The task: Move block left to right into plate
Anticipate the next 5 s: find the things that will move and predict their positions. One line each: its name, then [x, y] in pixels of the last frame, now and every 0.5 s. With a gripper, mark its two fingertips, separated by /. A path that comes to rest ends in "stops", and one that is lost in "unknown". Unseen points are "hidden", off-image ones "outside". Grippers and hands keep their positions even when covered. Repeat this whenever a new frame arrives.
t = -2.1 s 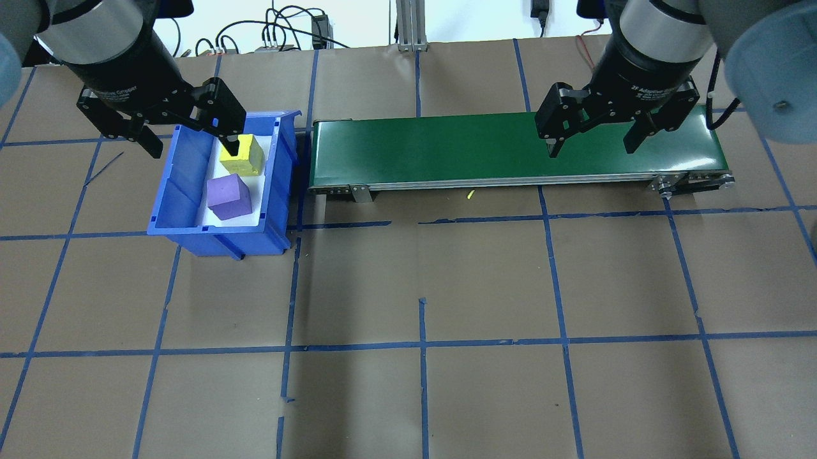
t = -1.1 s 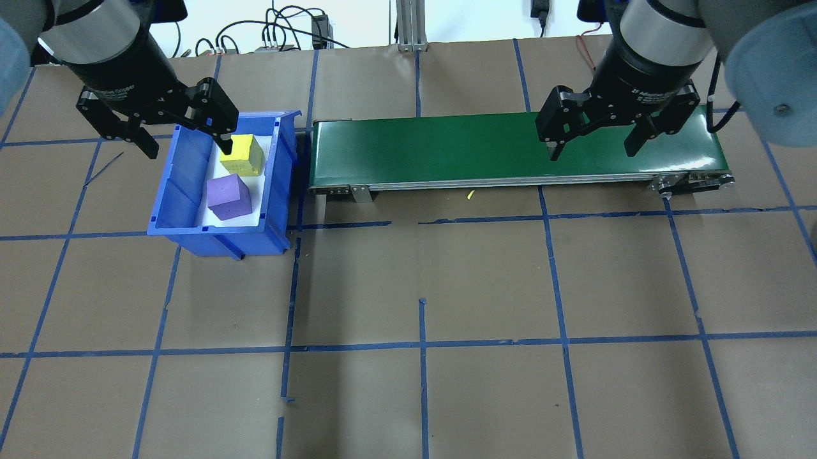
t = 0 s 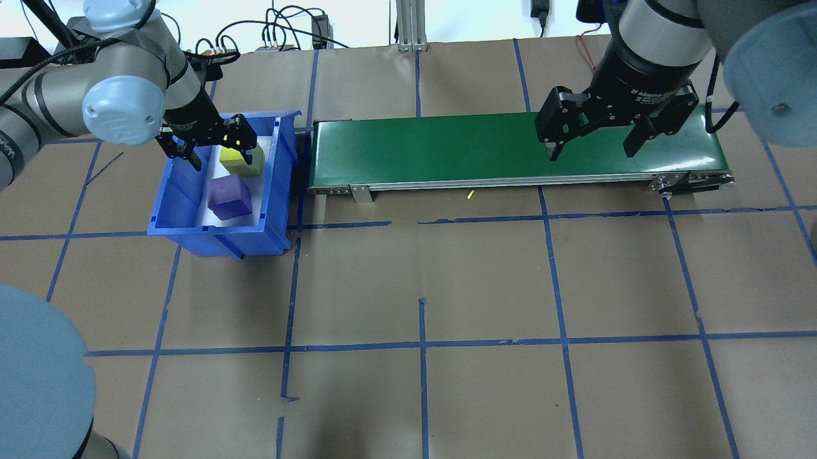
purple block: [229, 196] [229, 196] [228, 196] [222, 184] [198, 150] [236, 122] [300, 122] [332, 131] [341, 144] [358, 143] [373, 142]
robot's left gripper: [201, 166]/[248, 161] [201, 181]/[247, 174] [229, 198]/[238, 196] [223, 186]/[228, 185] [195, 150]/[201, 150] [233, 122]/[239, 122] [303, 118]/[308, 119] [319, 128]/[349, 128] [318, 140]/[364, 141] [303, 122]/[351, 122] [234, 114]/[283, 113]

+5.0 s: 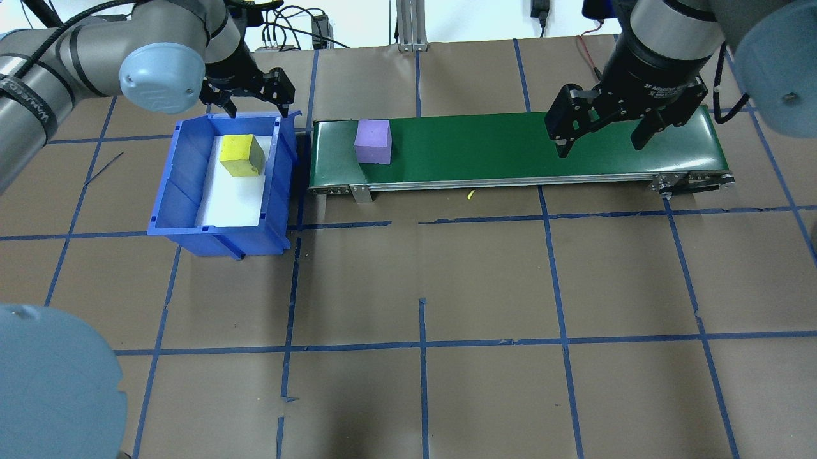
purple block: [373, 142] [390, 142] [407, 140] [423, 140] [440, 139] [457, 138] [474, 137] [492, 136] [509, 136] [526, 135] [543, 135]
yellow block: [241, 154] [241, 154] [241, 154] [241, 154] [231, 148] [209, 132] [249, 126] [309, 131] [332, 144] [338, 149] [353, 146]
robot's left gripper: [236, 113]/[285, 113] [212, 128]/[257, 128] [219, 142]/[262, 143] [235, 158]/[250, 158] [229, 150]/[240, 150] [206, 134]/[219, 134] [246, 125]/[259, 125] [306, 130]/[319, 130] [329, 143]/[341, 143] [318, 146]/[362, 145] [308, 133]/[356, 132]
robot's right gripper: [563, 150]/[633, 144] [576, 128]/[650, 118] [580, 131]/[653, 120] [664, 109]/[735, 99] [720, 89]/[784, 89] [729, 59]/[791, 61] [733, 37]/[791, 41] [703, 78]/[753, 83] [647, 115]/[686, 125] [621, 133]/[655, 143] [616, 104]/[648, 118]

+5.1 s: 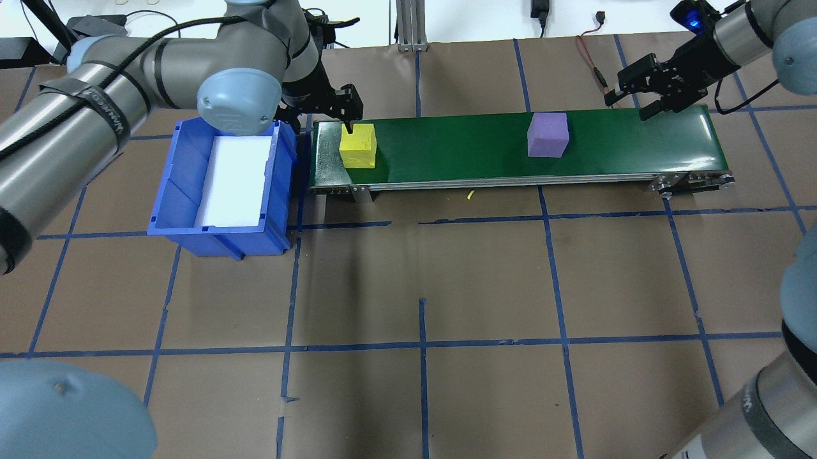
purple block: [548, 135] [565, 134] [582, 133] [599, 133] [610, 133] [676, 129] hidden hidden hidden hidden hidden
yellow block: [357, 145] [375, 144] [392, 144] [409, 144] [426, 143] [442, 142] [459, 141] [475, 140] [492, 140] [509, 139] [525, 138]
robot's left gripper: [301, 129]/[350, 129] [221, 133]/[279, 133] [159, 147]/[225, 148] [168, 152]/[234, 155] [155, 151]/[223, 153] [152, 152]/[221, 151] [150, 149]/[219, 148] stops
robot's right gripper: [607, 102]/[640, 117] [572, 118]/[606, 133] [576, 120]/[612, 136] [582, 125]/[616, 137] [599, 137]/[613, 140] [660, 130]/[674, 129] [803, 169]/[816, 166] outside outside outside [787, 163]/outside

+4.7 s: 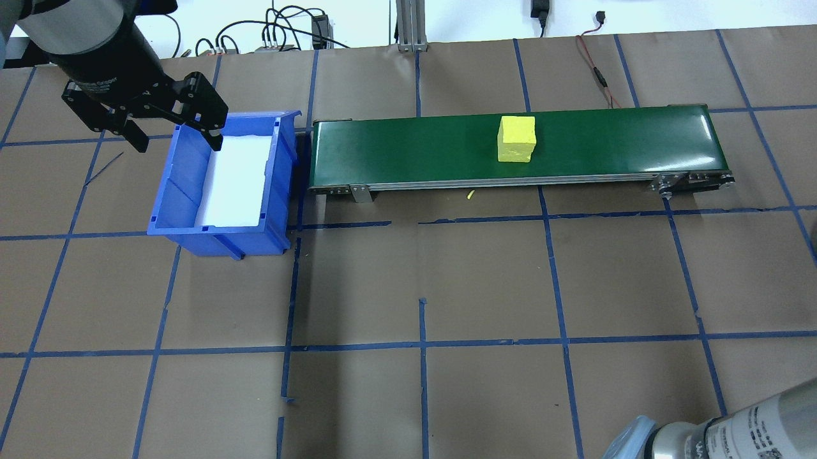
yellow block: [516, 139] [532, 138] [550, 138] [567, 136] [584, 136] [602, 136] [662, 133] hidden hidden hidden hidden
robot's right gripper: outside [726, 146]/[771, 139] [616, 127]/[663, 130] [566, 125]/[610, 134] [565, 128]/[608, 138] [587, 142]/[615, 148] [631, 136]/[652, 140] [778, 165]/[796, 163] outside outside outside

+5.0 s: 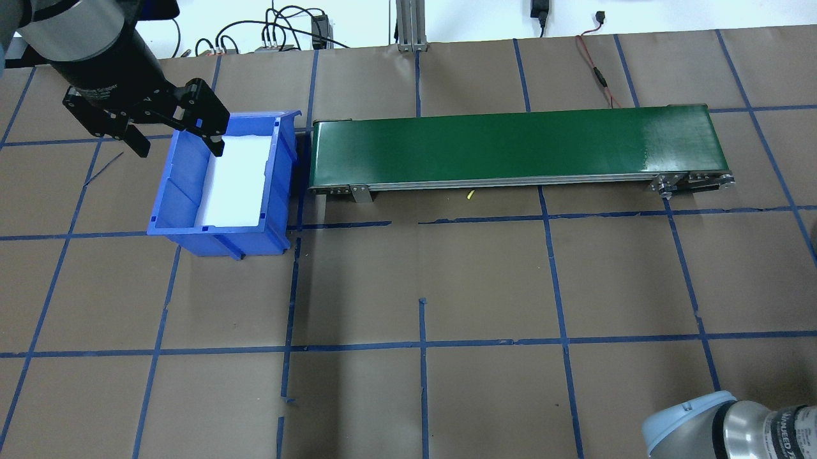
robot's right gripper: outside outside outside outside outside [735, 97]/[783, 61] [595, 85]/[653, 66] [549, 98]/[619, 91] [570, 99]/[646, 103] [571, 134]/[646, 139] [569, 111]/[645, 116]

